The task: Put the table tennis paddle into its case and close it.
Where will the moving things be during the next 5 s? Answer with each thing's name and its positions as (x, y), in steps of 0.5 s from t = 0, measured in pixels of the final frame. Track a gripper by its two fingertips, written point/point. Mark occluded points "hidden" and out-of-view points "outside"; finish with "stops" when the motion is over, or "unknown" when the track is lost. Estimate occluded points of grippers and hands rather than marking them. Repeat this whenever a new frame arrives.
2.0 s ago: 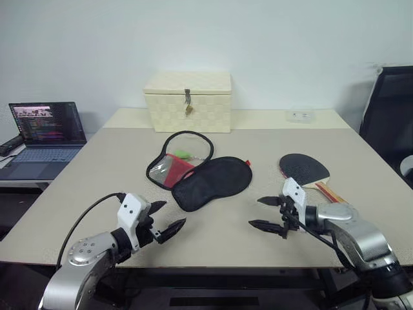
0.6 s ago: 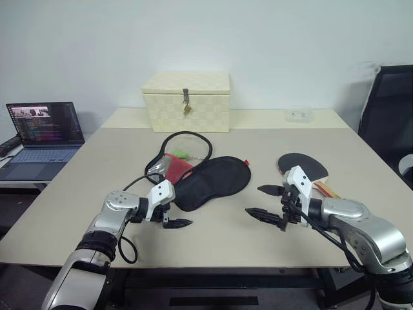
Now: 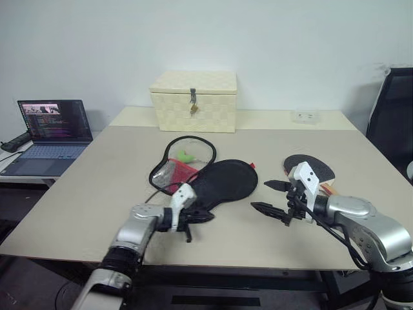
black and red paddle case: (202, 176) (197, 176) (198, 176) (200, 176) (199, 177) (215, 183) (223, 181) (221, 181) (221, 181) (217, 180) (230, 185)
table tennis paddle: (314, 176) (308, 174) (309, 175) (311, 176) (310, 176) (311, 176) (310, 175) (308, 174) stops
green ring zipper pull: (185, 156) (179, 158) (180, 158) (182, 158) (181, 159) (188, 167) (196, 167) (193, 168) (193, 168) (190, 168) (199, 169)
left gripper: (212, 212)/(215, 217) (236, 207)/(238, 211) (192, 203)/(206, 224) (192, 202)/(203, 222) (198, 211)/(202, 218) (233, 215)/(236, 218) (249, 209)/(252, 212) (214, 197)/(221, 211) (190, 203)/(197, 219) (198, 198)/(203, 216) (203, 200)/(209, 218)
right gripper: (263, 183)/(250, 203) (277, 183)/(263, 203) (276, 187)/(262, 206) (275, 186)/(261, 206) (276, 187)/(262, 206) (278, 186)/(265, 206) (280, 187)/(266, 207) (274, 189)/(258, 203) (252, 192)/(244, 203) (230, 199)/(227, 201) (262, 201)/(259, 203)

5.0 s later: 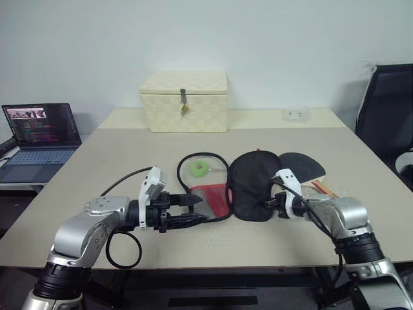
table tennis paddle: (305, 174) (304, 173) (305, 174) (304, 173) (303, 173) (325, 155) (252, 161) (262, 174) (260, 177) stops
left gripper: (203, 200)/(209, 218) (204, 199)/(209, 218) (205, 199)/(210, 217) (208, 194)/(212, 212) (207, 194)/(212, 212) (205, 195)/(210, 213) (183, 189)/(189, 207) (179, 187)/(185, 205) (180, 187)/(186, 204) (177, 187)/(183, 203) (168, 187)/(176, 198)
right gripper: (262, 201)/(259, 203) (268, 193)/(263, 199) (300, 170)/(287, 185) (316, 175)/(303, 185) (312, 180)/(305, 187) (332, 167)/(326, 171) (261, 176)/(256, 180) (268, 187)/(261, 192) (265, 188)/(255, 193) (264, 184)/(250, 191) (266, 174)/(253, 185)

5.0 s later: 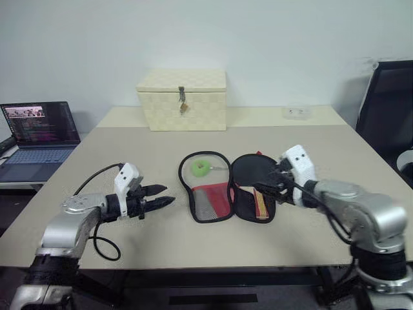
black and red paddle case: (231, 186) (231, 186) (241, 183) (254, 181) (257, 185) (256, 185) (245, 185) (230, 192) (215, 199) (212, 211) (215, 219)
table tennis paddle: (258, 180) (258, 180) (259, 180) (258, 180) (258, 180) (257, 180) (247, 180) (231, 187) (216, 194) (214, 204) (217, 210)
green ring zipper pull: (200, 168) (200, 168) (203, 167) hidden (202, 168) (203, 169) (194, 170) (187, 172) (179, 174) (178, 180) (179, 181)
left gripper: (168, 187)/(176, 198) (172, 187)/(174, 189) (211, 176)/(212, 179) (230, 165)/(232, 168) (214, 171)/(216, 174) (204, 173)/(205, 175) (203, 174)/(205, 176) (197, 195)/(198, 198) (191, 217)/(191, 220) (188, 224)/(188, 227) (186, 225)/(186, 228)
right gripper: (266, 174)/(253, 185) (268, 182)/(257, 198) (275, 183)/(264, 198) (284, 184)/(269, 196) (287, 187)/(266, 193) (274, 188)/(261, 193) (257, 190)/(250, 192) (241, 198)/(236, 201) (224, 206)/(221, 209) (221, 219)/(218, 222) (224, 227)/(222, 229)

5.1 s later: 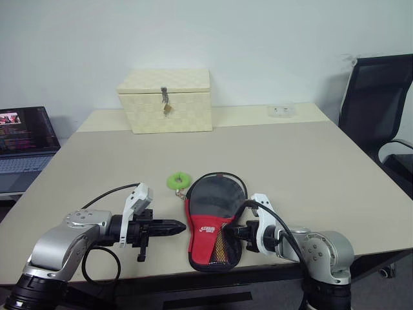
black and red paddle case: (216, 220) (217, 221) (219, 221) (222, 220) (222, 220) (222, 220) (223, 220) (226, 221) (228, 222) stops
table tennis paddle: (217, 211) (218, 211) (220, 211) (223, 211) (223, 211) (223, 211) (225, 211) (228, 212) (231, 213) stops
green ring zipper pull: (179, 181) (179, 180) (182, 180) (185, 178) (186, 178) (187, 174) (192, 167) hidden hidden (246, 163) hidden
left gripper: (186, 225)/(186, 228) (183, 218)/(184, 221) (177, 202)/(182, 206) (165, 172)/(183, 181) (179, 172)/(192, 178) (188, 174)/(195, 177) (197, 165)/(201, 168) (225, 160)/(227, 162) (236, 163)/(238, 166) (248, 166)/(250, 169) (232, 163)/(235, 167)
right gripper: (225, 228)/(223, 231) (229, 200)/(219, 213) (227, 185)/(212, 204) (215, 196)/(201, 212) (216, 193)/(203, 210) (217, 193)/(205, 209) (220, 201)/(208, 218) (219, 212)/(209, 231) (221, 212)/(211, 231) (222, 212)/(212, 231) (219, 212)/(208, 230)

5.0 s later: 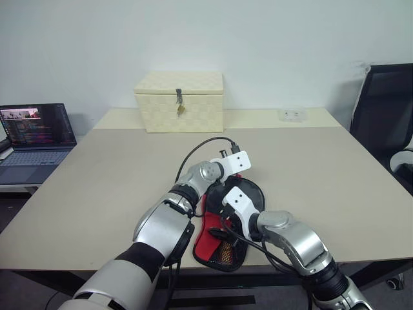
black and red paddle case: (230, 222) (228, 222) (225, 220) (225, 220) (220, 222) (208, 225) (206, 226) (208, 226) (211, 226) stops
table tennis paddle: (232, 214) (230, 213) (228, 211) (228, 211) (222, 213) (210, 216) (208, 216) (210, 216) (212, 216) stops
green ring zipper pull: hidden (233, 170) (226, 170) (227, 170) (222, 171) (211, 173) (202, 174) (203, 173) (205, 173) stops
left gripper: (232, 163)/(235, 167) (221, 152)/(234, 168) (204, 149)/(216, 167) (181, 179)/(191, 197) (181, 184)/(193, 201) (184, 186)/(196, 203) (187, 187)/(199, 204) (192, 187)/(203, 205) (204, 192)/(213, 213) (216, 198)/(222, 220) (216, 198)/(222, 220)
right gripper: (219, 212)/(208, 230) (224, 201)/(211, 219) (239, 173)/(224, 191) (255, 172)/(243, 184) (240, 182)/(236, 185) (223, 184)/(220, 187) (220, 183)/(215, 188) (237, 170)/(226, 187) (244, 174)/(231, 189) (252, 172)/(237, 183) (229, 166)/(214, 176)

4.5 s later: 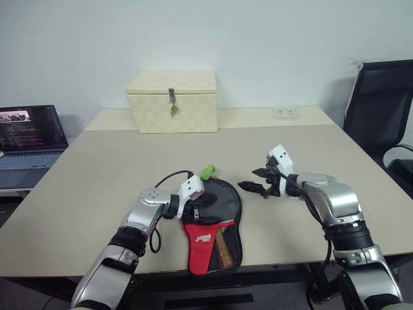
black and red paddle case: (212, 226) (212, 226) (212, 226) (212, 226) (213, 226) (216, 225) (224, 224) stops
table tennis paddle: (214, 216) (214, 216) (214, 216) (214, 216) (215, 216) (218, 216) (227, 215) stops
green ring zipper pull: (207, 172) (208, 172) (208, 171) (209, 169) (220, 165) (238, 158) (270, 171) (283, 190) (279, 205) (276, 218) (274, 217)
left gripper: (216, 198)/(222, 220) (216, 198)/(222, 220) (216, 198)/(222, 220) (215, 199)/(220, 221) (218, 199)/(223, 221) (222, 197)/(229, 220) (226, 197)/(233, 219) (227, 197)/(233, 219) (226, 197)/(233, 220) (221, 194)/(228, 219) (215, 196)/(220, 221)
right gripper: (252, 172)/(237, 183) (229, 166)/(214, 176) (210, 163)/(197, 170) (209, 166)/(203, 170) (221, 163)/(217, 167) (241, 156)/(237, 160) (275, 169)/(271, 173) (287, 176)/(283, 180) (282, 173)/(274, 179) (273, 175)/(263, 180) (262, 181)/(256, 184)

